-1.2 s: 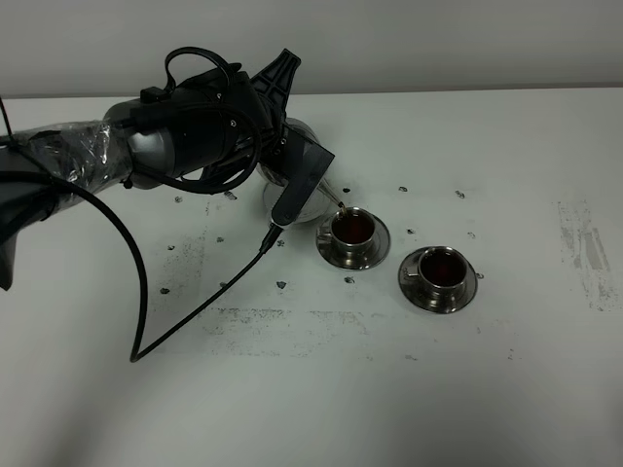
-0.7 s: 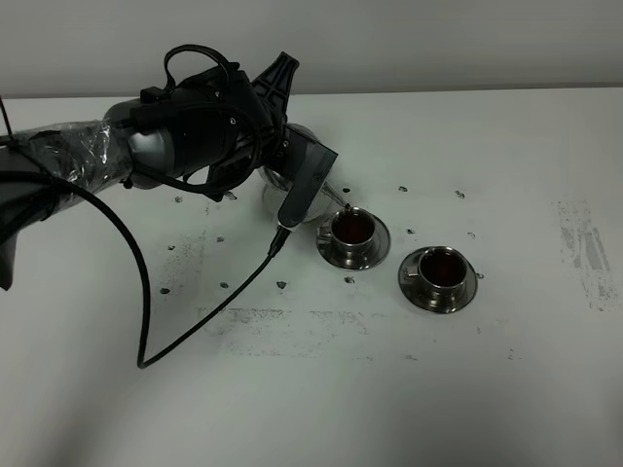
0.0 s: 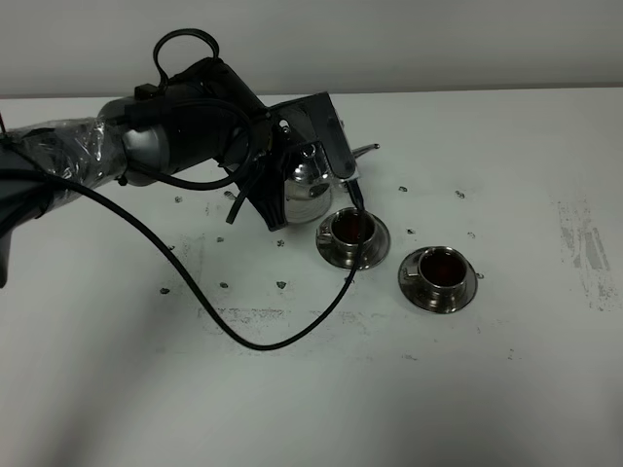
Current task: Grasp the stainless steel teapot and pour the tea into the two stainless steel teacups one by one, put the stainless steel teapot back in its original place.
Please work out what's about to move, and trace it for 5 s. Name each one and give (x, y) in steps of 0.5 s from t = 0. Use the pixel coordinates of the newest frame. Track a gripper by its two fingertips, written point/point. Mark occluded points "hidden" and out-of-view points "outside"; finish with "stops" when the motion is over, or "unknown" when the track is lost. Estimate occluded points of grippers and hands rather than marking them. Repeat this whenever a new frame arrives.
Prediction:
stainless steel teapot: (308, 178) (297, 154) (293, 146) (297, 159) (298, 169) stops
black robot gripper: (261, 170)/(268, 182) (257, 168)/(267, 176) (257, 173)/(269, 178) (263, 186)/(274, 191) (265, 195)/(276, 200) (265, 197)/(276, 202) (264, 199)/(277, 203) (249, 196)/(284, 205) (240, 178)/(276, 190) (198, 177)/(237, 193) (10, 214)/(53, 227)

